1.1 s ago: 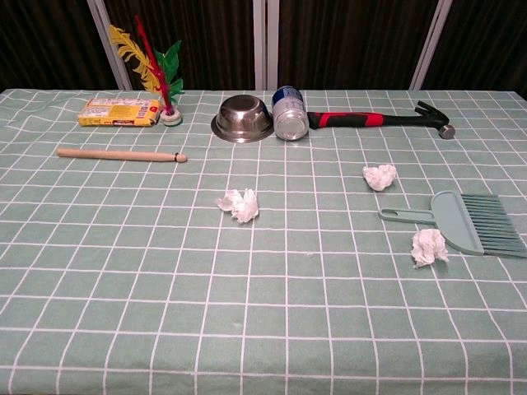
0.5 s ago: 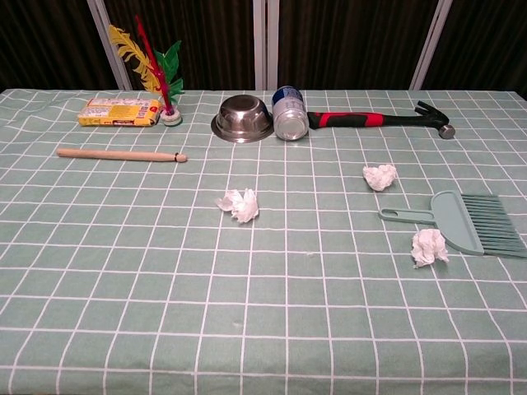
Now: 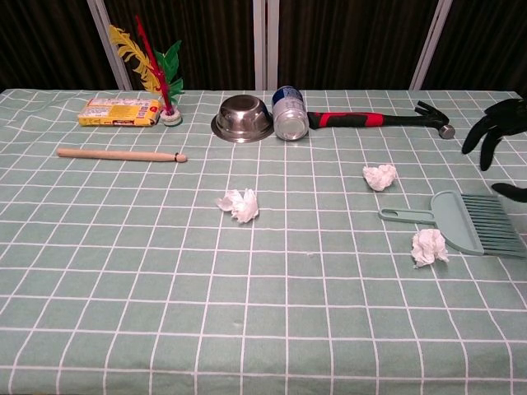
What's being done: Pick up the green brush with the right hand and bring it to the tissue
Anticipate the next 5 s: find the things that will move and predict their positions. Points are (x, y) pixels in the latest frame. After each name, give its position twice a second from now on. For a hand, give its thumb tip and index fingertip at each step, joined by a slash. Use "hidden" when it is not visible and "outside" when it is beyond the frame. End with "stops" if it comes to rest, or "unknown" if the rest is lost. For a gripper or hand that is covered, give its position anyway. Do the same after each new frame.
green brush: (464, 223) (464, 223) (464, 223) (464, 223) (460, 219) (446, 169) (379, 158) (298, 169) (275, 151) (399, 159) (453, 188)
crumpled white tissue: (380, 177) (380, 177) (380, 177) (380, 177) (380, 177) (378, 177) (370, 181) (304, 199) (275, 208) stops
crumpled white tissue: (429, 248) (429, 248) (429, 248) (430, 252) (430, 255) (430, 255) (430, 255) (430, 255) (430, 255) (430, 255) (413, 251)
right robot hand: (492, 187)/(483, 169) (424, 204)/(425, 191) (411, 221)/(412, 204) (404, 226)/(405, 207) (399, 217)/(403, 200) (392, 156)/(394, 142) (341, 134)/(339, 123) (263, 139)/(262, 128) (241, 118)/(241, 106) (368, 119)/(369, 106) (422, 145)/(426, 132)

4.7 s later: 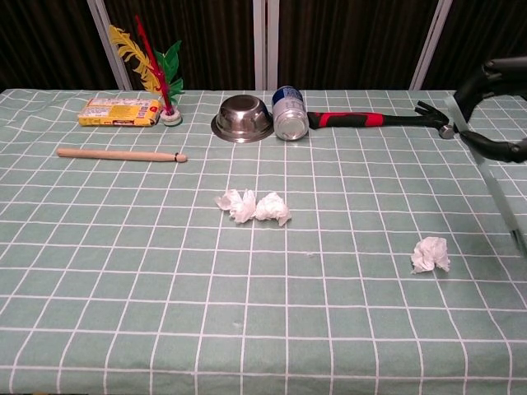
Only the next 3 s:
green brush: (490, 179) (420, 196) (351, 198) (292, 182) (285, 163) (368, 157) (451, 173)
crumpled white tissue: (273, 208) (273, 208) (273, 208) (264, 208) (250, 207) stops
crumpled white tissue: (430, 255) (397, 247) (355, 233) (304, 216) (280, 208) stops
crumpled white tissue: (237, 205) (237, 205) (237, 205) (230, 204) (218, 202) stops
right robot hand: (460, 134)/(463, 122) (389, 154)/(393, 142) (315, 161)/(321, 149) (251, 150)/(259, 138) (244, 132)/(252, 120) (322, 133)/(327, 120) (398, 160)/(400, 146)

